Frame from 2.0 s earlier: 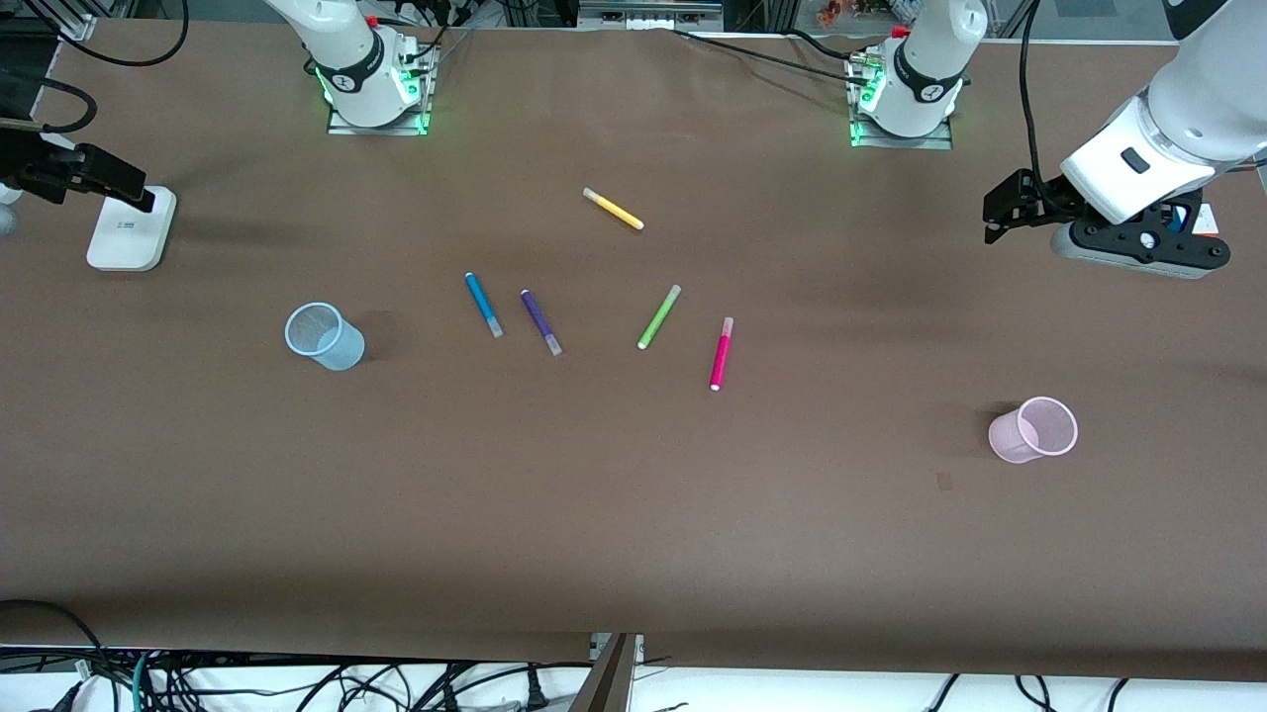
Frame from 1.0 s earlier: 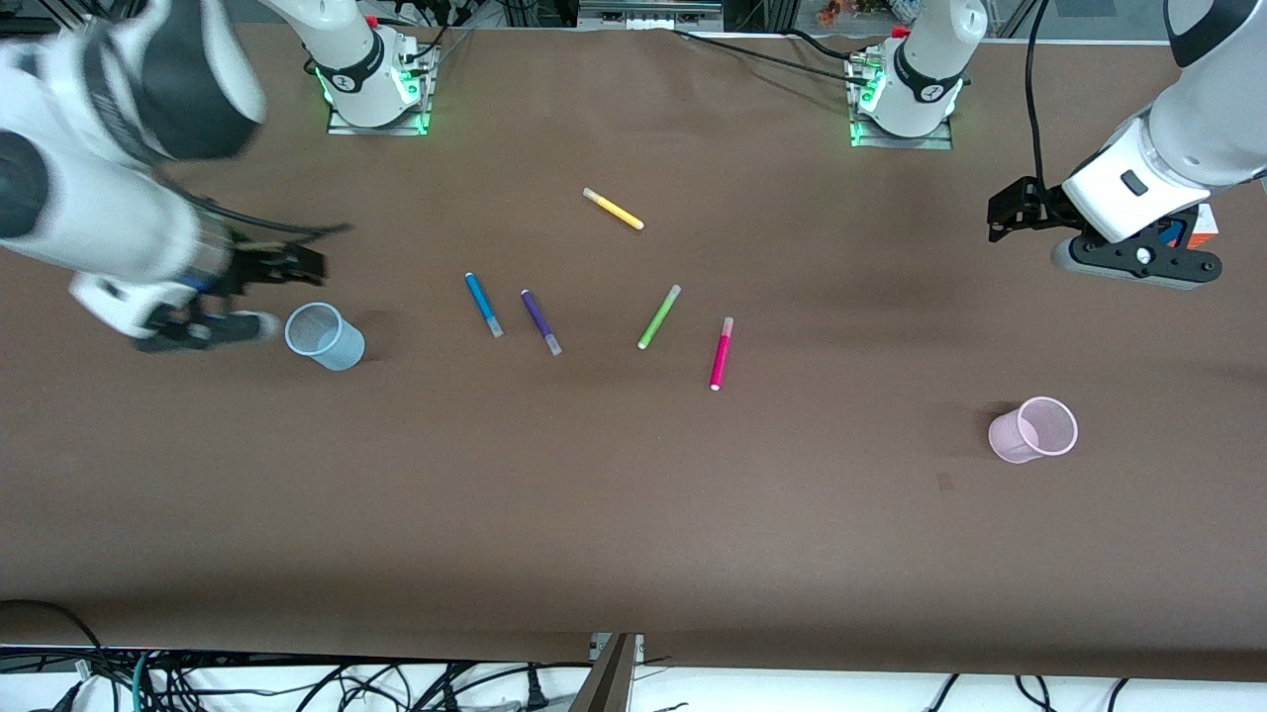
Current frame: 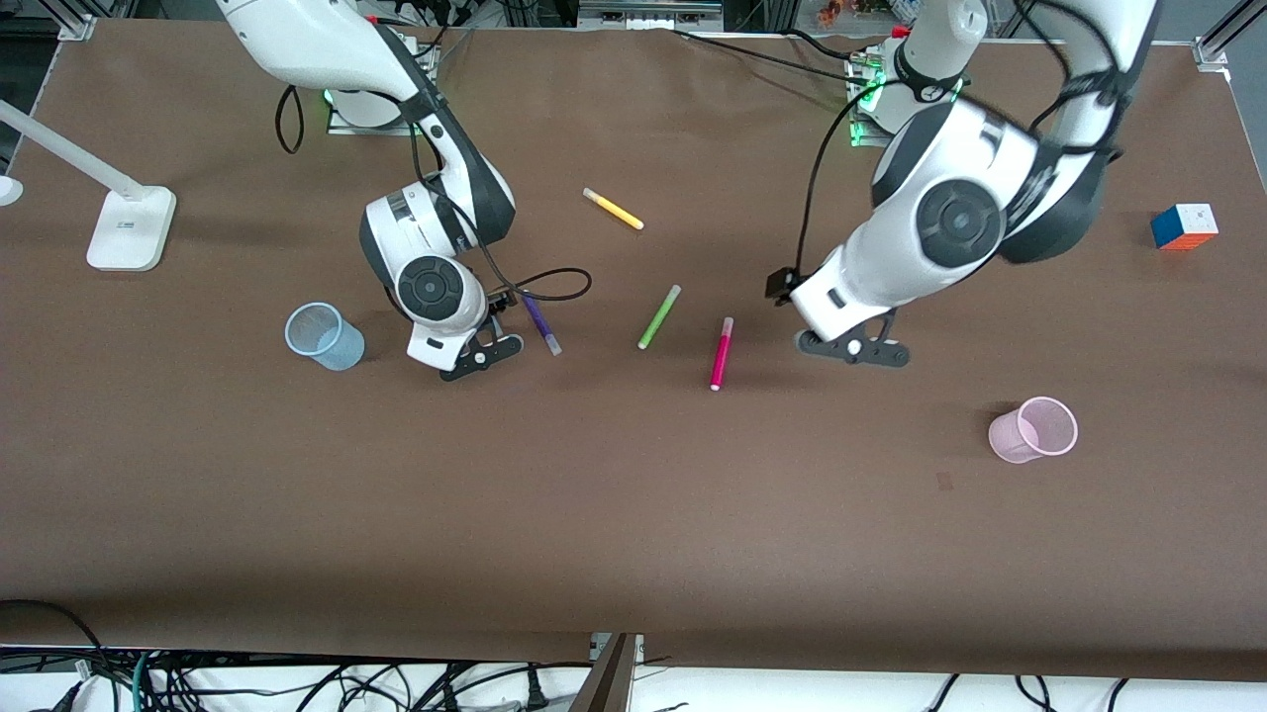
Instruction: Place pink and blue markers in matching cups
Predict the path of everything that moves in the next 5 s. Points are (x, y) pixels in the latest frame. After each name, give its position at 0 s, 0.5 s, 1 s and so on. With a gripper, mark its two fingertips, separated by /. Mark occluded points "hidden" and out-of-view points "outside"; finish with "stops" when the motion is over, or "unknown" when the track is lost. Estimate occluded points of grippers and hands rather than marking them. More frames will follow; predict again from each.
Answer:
pink marker: (721, 354) hidden hidden (721, 354) (721, 354) hidden hidden hidden (1004, 403) (1030, 409) (1026, 416)
robot's left gripper: (780, 298)/(842, 308) (722, 335)/(777, 347) (699, 348)/(749, 358) (698, 354)/(747, 364) (704, 358)/(744, 365) (714, 361)/(725, 363) (739, 355)/(751, 357) (862, 356)/(875, 361) (999, 391)/(1010, 401) (1017, 406)/(1024, 418) (1010, 414)/(1016, 426)
robot's right gripper: (446, 330)/(496, 310) (457, 329)/(504, 310) (477, 328)/(498, 319) (473, 348)/(482, 343) (389, 331)/(398, 323) (342, 323)/(345, 312) (325, 316)/(325, 305) (326, 316)/(325, 305) (282, 347)/(288, 292) (243, 336)/(288, 300) (242, 291)/(310, 287)

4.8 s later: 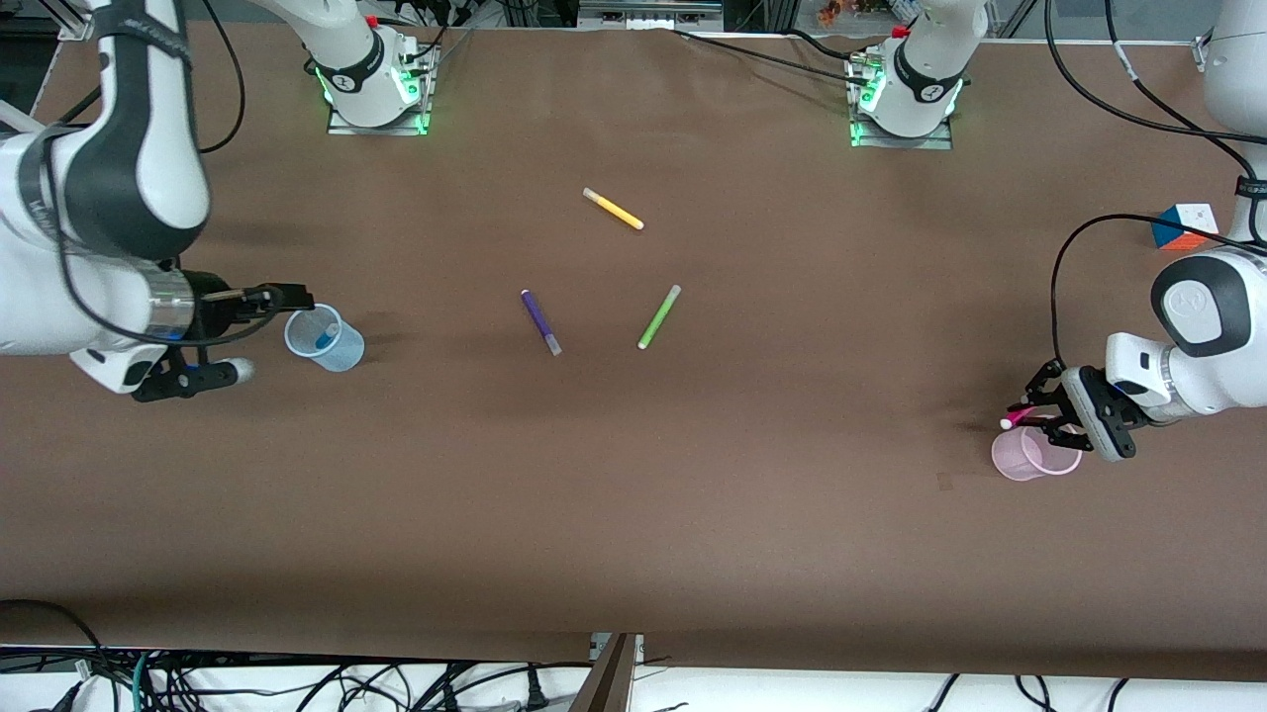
pink marker: (1026, 413) (1027, 419) (1029, 427) (1038, 443) (1037, 453) (1032, 454) stops
robot's left gripper: (1012, 412)/(1018, 424) (1011, 411)/(1017, 423) (1026, 422)/(1033, 435) (1033, 444)/(1039, 457) (1028, 452)/(1034, 465) (1027, 447)/(1038, 472) (1041, 432)/(1071, 490) (1048, 353)/(1095, 407) (1007, 282)/(1072, 320) (915, 231)/(992, 254) (928, 241)/(1006, 262)
robot's right gripper: (246, 314)/(306, 302) (188, 253)/(263, 252) (47, 168)/(131, 178) (74, 163)/(157, 171) (74, 165)/(157, 173) (70, 165)/(153, 173) stops

